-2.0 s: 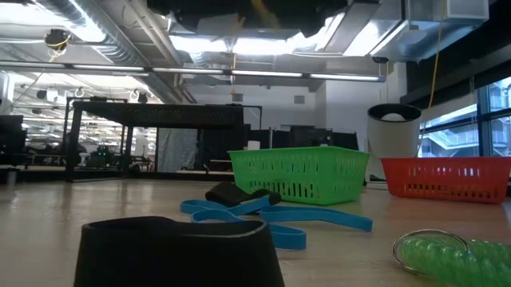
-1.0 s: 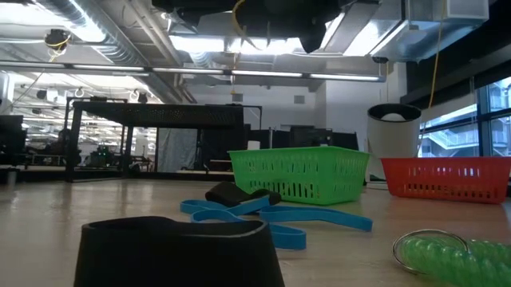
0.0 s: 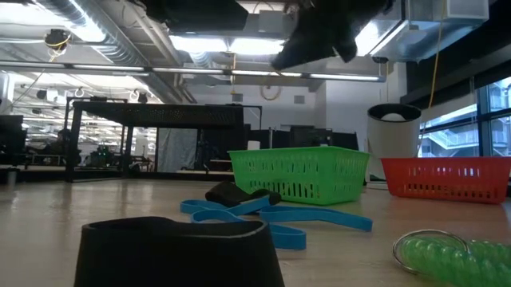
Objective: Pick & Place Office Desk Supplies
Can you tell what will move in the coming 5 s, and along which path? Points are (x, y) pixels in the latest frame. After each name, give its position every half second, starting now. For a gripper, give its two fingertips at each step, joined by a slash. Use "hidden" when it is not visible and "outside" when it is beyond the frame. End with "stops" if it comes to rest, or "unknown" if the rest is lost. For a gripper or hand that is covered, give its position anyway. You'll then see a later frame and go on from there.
yellow rubber band: (271, 82) (305, 112) (309, 107) (295, 115) (285, 138) (274, 162) stops
robot's left gripper: (245, 27)/(247, 21) (244, 28)/(246, 23) (240, 36)/(241, 33) (236, 38)/(240, 37) (232, 34)/(235, 30) (225, 25)/(228, 18) (54, 78)/(20, 47) outside outside outside outside
robot's right gripper: (276, 68)/(276, 68) (309, 112)/(309, 112) (301, 103)/(301, 103) (294, 110)/(294, 110) (285, 129)/(289, 130) (281, 126)/(292, 130) stops

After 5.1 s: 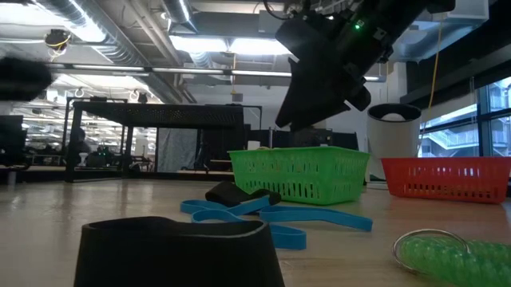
wide black elastic band: (24, 80) (196, 29) (232, 11) (238, 4) (237, 2) (231, 3) (238, 5) (273, 31) (307, 75) (303, 121) (306, 155)
robot's left gripper: outside (215, 17)/(215, 16) outside outside outside outside outside (241, 3)/outside (235, 20)/(241, 12) (230, 32)/(236, 25) (228, 39)/(233, 32)
robot's right gripper: (279, 125)/(292, 129) (263, 107)/(277, 113) (220, 5)/(229, 25) outside/(220, 20) outside/(217, 18) (212, 8)/(213, 9) (214, 11)/(214, 12) (256, 46)/(256, 46) (297, 106)/(297, 106) (296, 153)/(297, 153) (292, 153)/(300, 155)

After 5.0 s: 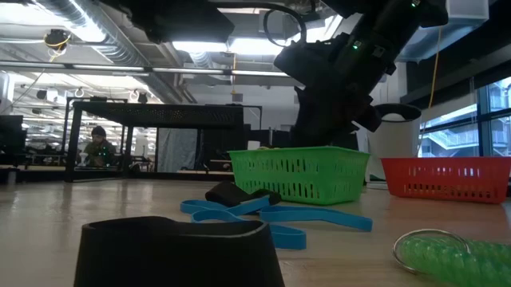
yellow rubber band: (274, 162) (276, 168) (278, 172) stops
black elastic band: (242, 197) (242, 197) (242, 197) (242, 197) (242, 197) (242, 197) (243, 196) (241, 181) (246, 125) (250, 69) (255, 57)
robot's left gripper: (228, 39)/(233, 32) (221, 56)/(225, 48) (200, 108)/(196, 99) (182, 133)/(178, 128) (202, 157)/(199, 152) (231, 206)/(230, 202) (232, 206)/(232, 204) (237, 201)/(237, 201) (247, 93)/(247, 92) (249, 59)/(249, 59) (249, 59)/(249, 58)
robot's right gripper: (292, 153)/(300, 155) (291, 149)/(304, 154) (281, 123)/(293, 131) (246, 84)/(259, 102) (249, 83)/(263, 99) (255, 77)/(267, 95) (258, 79)/(270, 97) (262, 84)/(273, 100) (257, 60)/(266, 74) (246, 66)/(259, 81) (247, 68)/(257, 80)

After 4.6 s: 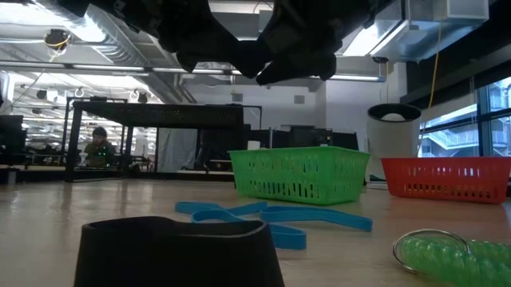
black elastic band: (251, 58) (256, 57) (261, 56) (275, 50) (289, 70) (285, 124) (286, 145) hidden hidden hidden hidden
robot's left gripper: (248, 59)/(249, 59) (249, 59)/(249, 58) (249, 59)/(250, 57) (245, 64)/(246, 54) (233, 84)/(234, 75) (232, 85)/(233, 77) (231, 87)/(232, 78) (212, 107)/(208, 98) (204, 174)/(191, 177) (207, 207)/(190, 215) (192, 215)/(179, 223)
robot's right gripper: (245, 66)/(258, 81) (248, 69)/(256, 79) (251, 74)/(252, 75) (278, 59)/(278, 59) (287, 76)/(288, 76) (287, 145)/(287, 145) (287, 157)/(292, 159) (280, 155)/(297, 160) (278, 121)/(296, 134) (282, 117)/(300, 132) (281, 114)/(300, 128)

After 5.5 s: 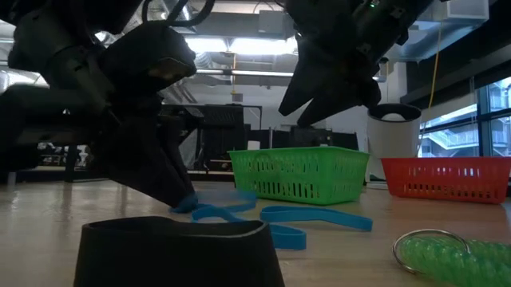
blue rubber band: (214, 202) (221, 149) (228, 96) (235, 52) (237, 42) (240, 44) (250, 52) (278, 97) (298, 141) (303, 161) hidden
robot's left gripper: (191, 209)/(191, 210) (224, 97)/(224, 97) (220, 64)/(220, 64) (232, 38)/(232, 38) (235, 30)/(235, 30) (235, 30)/(235, 30) (237, 23)/(237, 23) (232, 38)/(232, 36) stops
robot's right gripper: (283, 113)/(300, 125) (280, 108)/(295, 121) (256, 52)/(265, 77) (234, 28)/(242, 60) (222, 3)/(229, 37) (225, 18)/(226, 23) (229, 45)/(229, 45) (274, 96)/(274, 96) (294, 141)/(294, 141) (297, 157)/(297, 157) (293, 156)/(301, 158)

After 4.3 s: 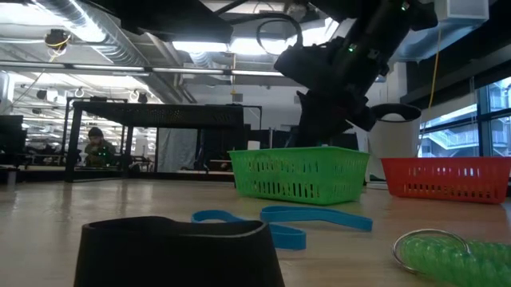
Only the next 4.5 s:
blue rubber band: (316, 218) (316, 218) (316, 218) (316, 218) (316, 218) (316, 218) (316, 218) (318, 218) (323, 220) (308, 124)
robot's left gripper: (232, 39)/(232, 36) (232, 39)/(232, 36) (232, 39)/(232, 36) (231, 41)/(231, 39) (229, 47)/(228, 45) (220, 54)/(215, 47) (210, 55)/(200, 46) stops
robot's right gripper: (296, 155)/(296, 155) (295, 157)/(299, 158) (292, 156)/(301, 158) (280, 155)/(287, 157) (301, 94)/(303, 110) (301, 66)/(303, 85) (305, 179)/(303, 183) (319, 229)/(311, 219) (325, 232)/(320, 227) (325, 198)/(324, 198)

